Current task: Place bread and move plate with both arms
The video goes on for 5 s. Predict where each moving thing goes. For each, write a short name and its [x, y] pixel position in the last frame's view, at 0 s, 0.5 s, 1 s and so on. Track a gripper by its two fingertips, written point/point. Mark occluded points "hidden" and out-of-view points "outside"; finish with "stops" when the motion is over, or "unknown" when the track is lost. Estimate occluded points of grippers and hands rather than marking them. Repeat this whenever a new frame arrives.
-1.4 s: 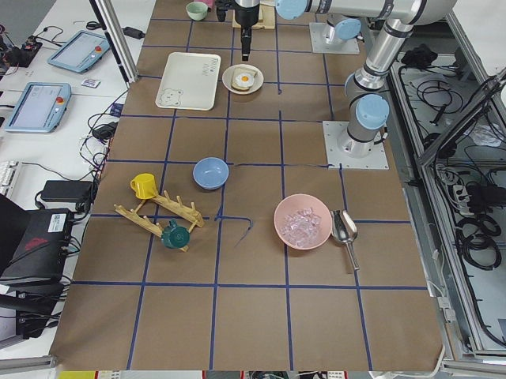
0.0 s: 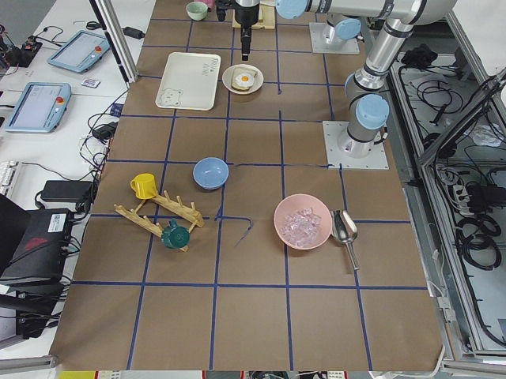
robot's right gripper: outside outside outside outside outside outside outside [239, 5]/outside [241, 14]/[244, 5] [243, 20]/[246, 11] [245, 20]/[247, 15]

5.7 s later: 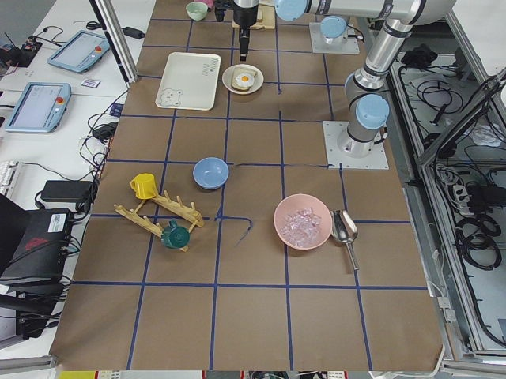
plain bread slice: hidden hidden hidden hidden [254, 61] [251, 63] [247, 68] [242, 73] stops
robot's left gripper: [243, 62]/[243, 45] [243, 62]/[243, 45] [243, 62]/[243, 45] [243, 62]/[243, 45] [243, 62]/[243, 45] [243, 62]/[243, 45] [243, 62]/[243, 45] [243, 62]/[243, 45] [242, 62]/[242, 45] [239, 66]/[238, 50] [236, 78]/[233, 61]
robot's right gripper: [246, 16]/[246, 16] [246, 5]/[246, 5] outside [244, 13]/[244, 12] [246, 43]/[246, 43] [242, 59]/[242, 59] [237, 65]/[241, 62] [230, 50]/[238, 42] [242, 19]/[245, 8] outside outside

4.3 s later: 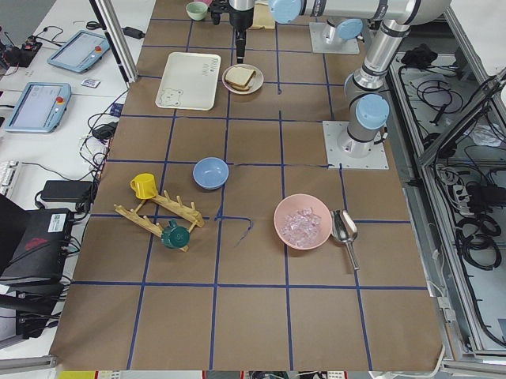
plain bread slice: [240, 76] [240, 76] [240, 76] [240, 76] [239, 76] [238, 76] [230, 75] [212, 70] [194, 65] [185, 69] [182, 75]
round cream plate: [243, 79] [243, 79] [243, 79] [243, 79] [242, 79] [242, 80] [234, 78] [216, 73] [198, 67] [189, 71] [186, 77]
bread slice with fried egg: [244, 79] [244, 79] [244, 79] [244, 79] [243, 79] [242, 80] [234, 78] [216, 73] [198, 68] [189, 71] [186, 77]
robot's left gripper: [240, 64]/[240, 48] [237, 72]/[235, 56] [239, 85]/[237, 69] [248, 96]/[246, 81] [247, 102]/[246, 89] [244, 101]/[244, 93] [241, 94]/[241, 93] [231, 85]/[231, 85] [207, 78]/[207, 77] [188, 83]/[188, 83] [191, 90]/[191, 89]
robot's right gripper: [244, 3]/outside outside outside outside outside outside stops

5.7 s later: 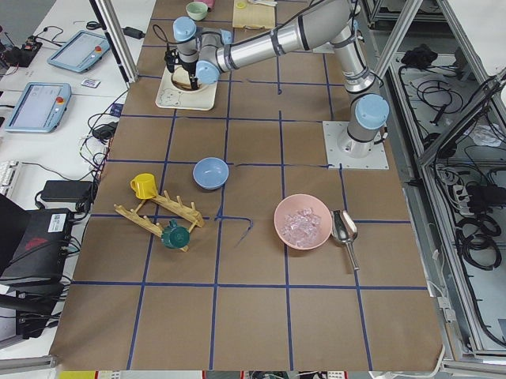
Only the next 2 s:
robot's left gripper: [196, 88]/[194, 74] [215, 60]/[212, 42] [241, 51]/[238, 35] [243, 56]/[244, 41] [239, 57]/[239, 42]

